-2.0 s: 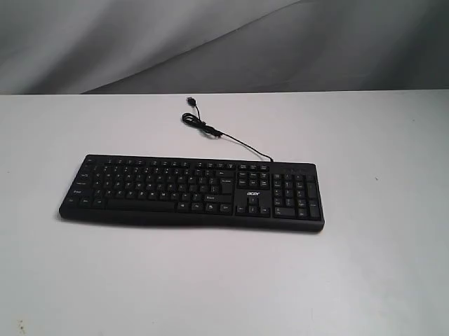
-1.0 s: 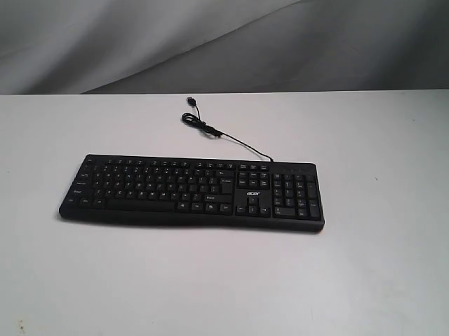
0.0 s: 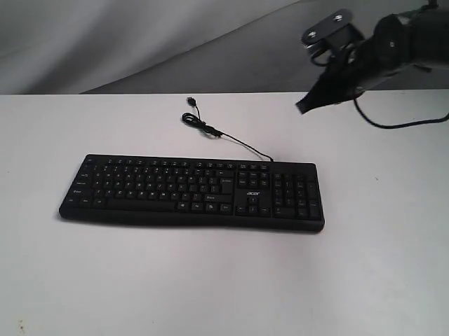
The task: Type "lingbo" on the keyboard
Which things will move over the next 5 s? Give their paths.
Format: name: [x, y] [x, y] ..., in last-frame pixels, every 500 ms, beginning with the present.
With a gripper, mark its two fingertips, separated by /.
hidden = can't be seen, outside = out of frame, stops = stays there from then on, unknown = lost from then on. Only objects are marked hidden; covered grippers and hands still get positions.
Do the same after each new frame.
robot's right gripper: [316, 93]/[316, 93] [171, 164]/[171, 164] [172, 178]/[172, 178] [165, 170]/[165, 170] [174, 180]/[174, 180] [176, 185]/[176, 185] [177, 179]/[177, 179] [179, 180]/[179, 180] [162, 160]/[162, 160] [162, 170]/[162, 170] [165, 171]/[165, 171]

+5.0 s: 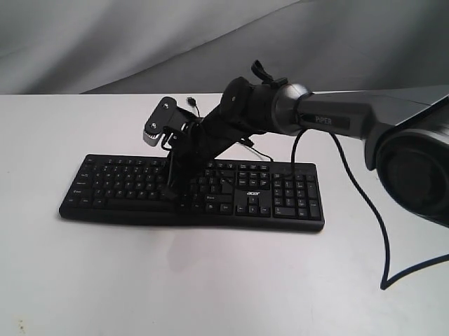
robot's right gripper: [165, 171]/[165, 171] [149, 180]/[149, 180] [144, 184]/[144, 184] [146, 188]/[146, 188] [146, 190]/[146, 190] [135, 165]/[135, 165] [131, 174]/[131, 174] [133, 180]/[133, 180] [131, 181]/[131, 181] [131, 188]/[131, 188] [135, 188]/[135, 188]

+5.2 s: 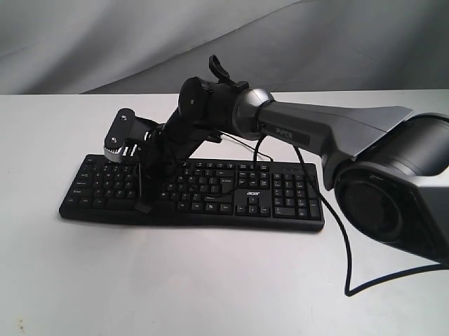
robot's right gripper: [135, 187]/[135, 187] [135, 185]/[135, 185] [171, 159]/[171, 159] [173, 170]/[173, 170] [175, 169]/[175, 169] [175, 171]/[175, 171] [175, 174]/[175, 174] [175, 176]/[175, 176] [175, 170]/[175, 170] [196, 58]/[196, 58] outside

